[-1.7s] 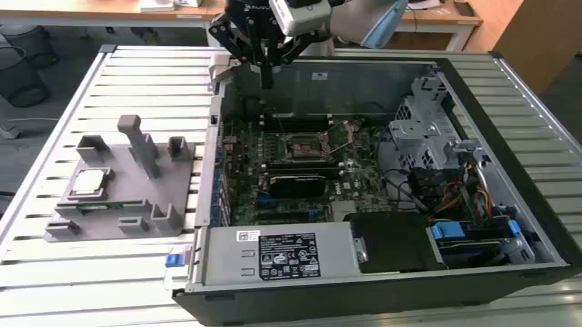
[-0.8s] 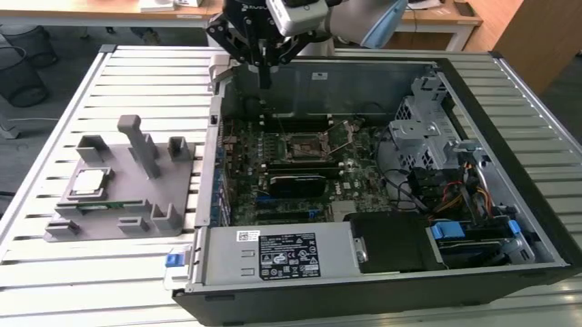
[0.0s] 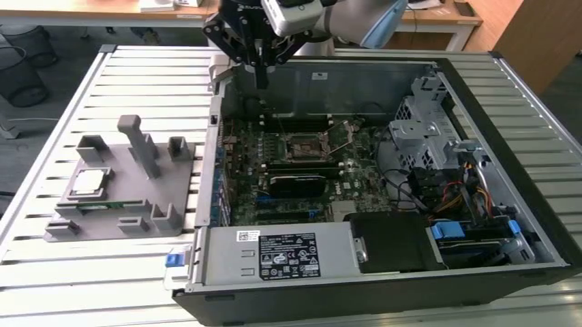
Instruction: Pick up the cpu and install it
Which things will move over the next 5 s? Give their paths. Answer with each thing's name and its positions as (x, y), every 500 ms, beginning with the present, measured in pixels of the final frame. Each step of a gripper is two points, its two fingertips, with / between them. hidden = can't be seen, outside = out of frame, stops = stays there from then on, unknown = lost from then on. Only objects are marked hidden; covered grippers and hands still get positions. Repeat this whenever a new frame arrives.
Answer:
gripper: (263, 91)/(262, 91) (262, 91)/(261, 91) (261, 91)/(260, 91) (260, 91)/(259, 91) (258, 91)/(258, 91) (257, 91)/(257, 91) (256, 91)/(255, 91) (254, 91)/(253, 91) (251, 91)/(250, 91) (247, 91)/(247, 91) (243, 92)/(243, 92)

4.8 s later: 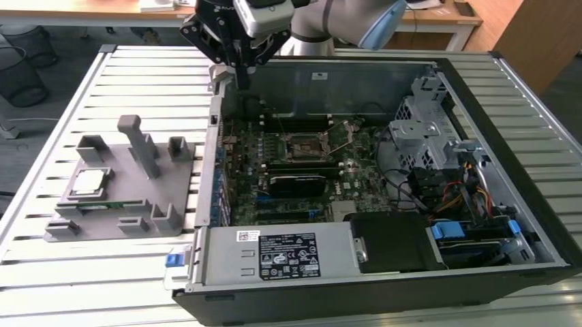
gripper: (245, 92)/(245, 92) (241, 92)/(241, 92) (238, 92)/(238, 92) (236, 92)/(235, 92) (232, 93)/(231, 93) (228, 93)/(227, 93) (224, 94)/(223, 94) (220, 94)/(220, 94) (218, 94)/(217, 94) (214, 95)/(214, 95) (211, 95)/(210, 95)

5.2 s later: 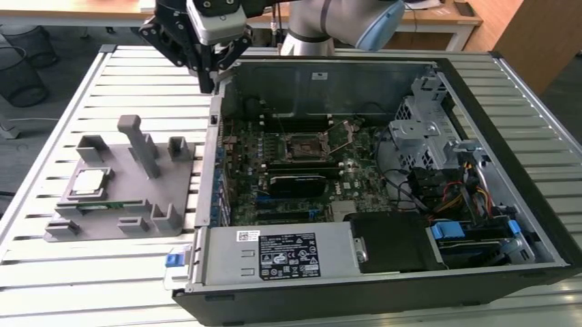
gripper: (209, 95)/(209, 95) (205, 96)/(204, 96) (199, 96)/(198, 96) (189, 97)/(189, 97) (181, 97)/(181, 97) (175, 98)/(174, 98) (171, 99)/(170, 99) (166, 102)/(165, 102) (156, 103)/(156, 103) (148, 103)/(147, 103) (140, 103)/(140, 103)

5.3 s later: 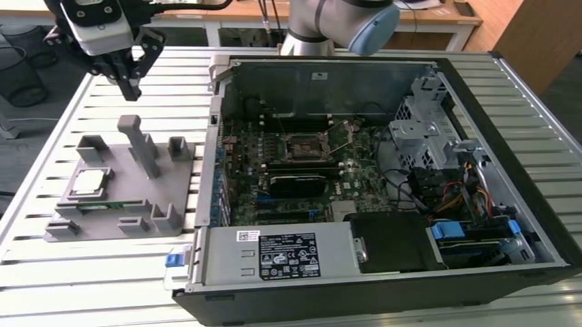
gripper: (135, 103)/(135, 103) (128, 104)/(127, 104) (119, 104)/(119, 104) (111, 104)/(111, 104) (103, 105)/(102, 105) (94, 105)/(94, 105) (84, 106)/(84, 106) (74, 106)/(74, 106) (68, 107)/(67, 107) (63, 107)/(62, 107) (57, 107)/(57, 107)

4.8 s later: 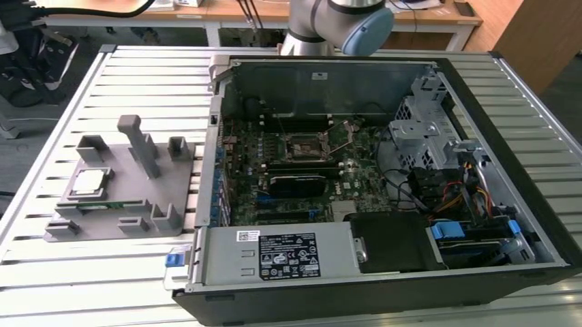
gripper: (59, 107)/(59, 107) (54, 108)/(54, 108) (50, 108)/(49, 108) stops

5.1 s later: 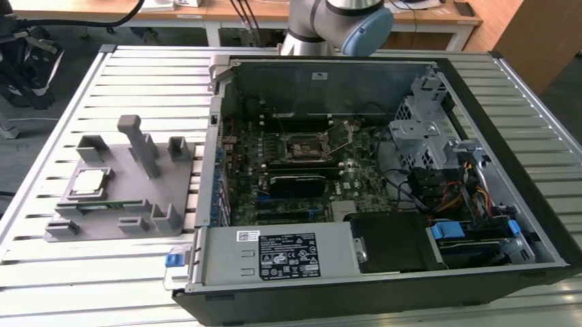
gripper: (48, 112)/(48, 112) (48, 115)/(48, 115) (49, 117)/(48, 117) (57, 119)/(42, 119) (64, 122)/(36, 121) (70, 124)/(29, 123) (73, 127)/(27, 127) (74, 129)/(28, 129) stops

